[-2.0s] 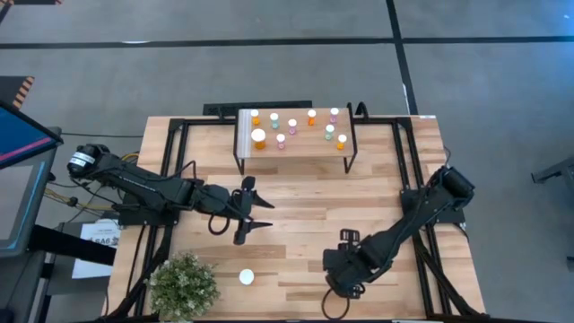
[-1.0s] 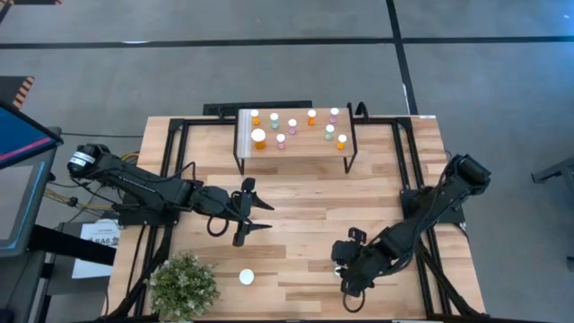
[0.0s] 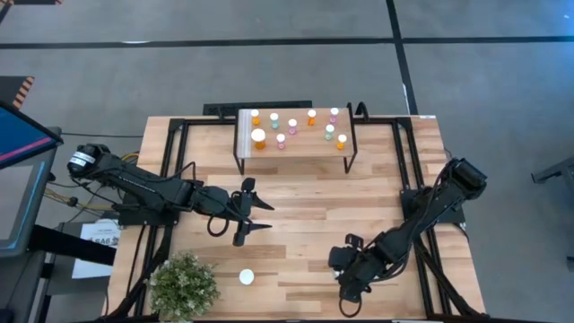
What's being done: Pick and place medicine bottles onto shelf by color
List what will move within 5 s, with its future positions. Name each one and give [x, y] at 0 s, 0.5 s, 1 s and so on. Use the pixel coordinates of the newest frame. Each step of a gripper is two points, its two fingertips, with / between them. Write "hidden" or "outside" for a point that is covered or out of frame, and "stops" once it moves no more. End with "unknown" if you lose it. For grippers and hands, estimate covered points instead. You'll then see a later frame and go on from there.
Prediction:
robot's right gripper: [336, 280]/[338, 266] [337, 279]/[339, 264] [338, 278]/[340, 264] [339, 275]/[340, 268] [332, 265]/[333, 257] [317, 221]/[318, 213] [308, 170]/[309, 162] [313, 136]/[316, 130] [311, 133]/[314, 126] stops

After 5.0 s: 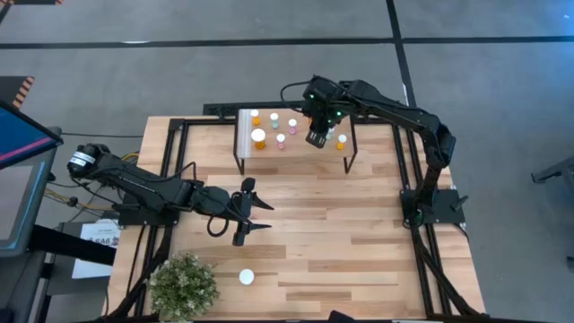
large orange medicine bottle: [247, 276] [247, 276] [247, 276] [247, 276] [247, 276] [247, 276] [247, 276] [250, 279] [253, 282] [255, 284] [258, 281]
robot's left gripper: [274, 210]/[272, 225] [274, 210]/[272, 225] [274, 210]/[271, 226] [274, 210]/[271, 226] [273, 210]/[271, 226] [272, 213]/[269, 228] [254, 237]/[248, 253] [246, 257]/[239, 276] [251, 266]/[242, 285] [260, 274]/[249, 292] [262, 274]/[253, 287]
robot's right gripper: [311, 131]/[314, 125] [310, 131]/[313, 125] [310, 134]/[313, 128] [309, 136]/[314, 127] [314, 128]/[319, 119] [321, 158]/[324, 146] [327, 210]/[327, 197] [325, 221]/[325, 209] [324, 218]/[324, 206] stops

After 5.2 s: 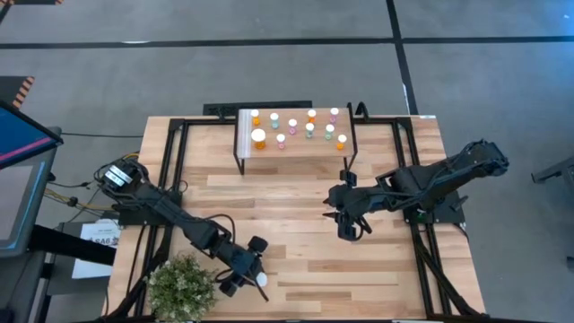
large orange medicine bottle: [260, 279] [276, 265] [275, 264] [275, 264] [275, 264] [275, 264] [275, 264] [275, 264] [275, 263] [275, 259] hidden
robot's left gripper: [263, 273]/[256, 283] [283, 245]/[278, 255] [288, 227]/[284, 236] [266, 200]/[264, 211] [251, 185]/[251, 197] stops
robot's right gripper: [323, 215]/[324, 203] [325, 215]/[326, 203] [319, 217]/[320, 206] [294, 238]/[294, 226] [278, 255]/[276, 240] [275, 272]/[272, 256] [275, 273]/[271, 255] [278, 273]/[275, 255] [277, 271]/[274, 256] [277, 265]/[275, 253] [281, 244]/[279, 231]

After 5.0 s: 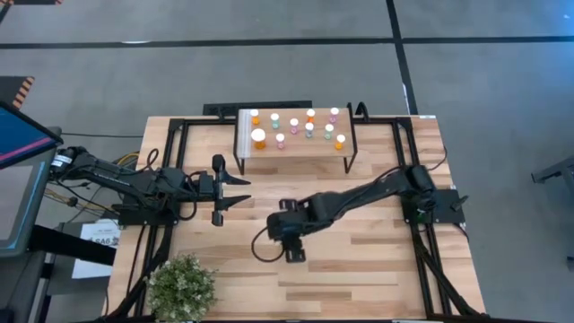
large orange medicine bottle: hidden hidden [299, 160] [307, 158] [310, 145] stops
robot's right gripper: [281, 244]/[279, 231] [291, 211]/[291, 197] [299, 169]/[301, 156] [306, 167]/[310, 155] [308, 151]/[313, 140] [305, 150]/[309, 140] [303, 148]/[308, 137] [304, 147]/[309, 137] [304, 147]/[309, 137] [303, 148]/[309, 136] [311, 144]/[317, 132]

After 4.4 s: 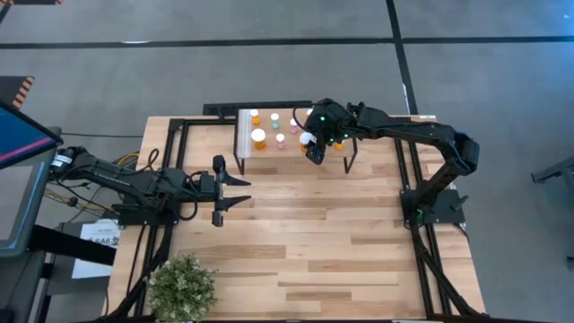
robot's left gripper: [251, 185]/[251, 196] [251, 185]/[251, 196] [252, 185]/[252, 197] [247, 183]/[247, 194] [214, 168]/[215, 178] [210, 173]/[210, 183] [221, 184]/[221, 193] stops
robot's right gripper: [303, 148]/[309, 136] [308, 146]/[314, 134] [322, 141]/[327, 128] [349, 176]/[349, 160] [381, 181]/[378, 164] [371, 191]/[369, 175] [360, 198]/[358, 183] stops

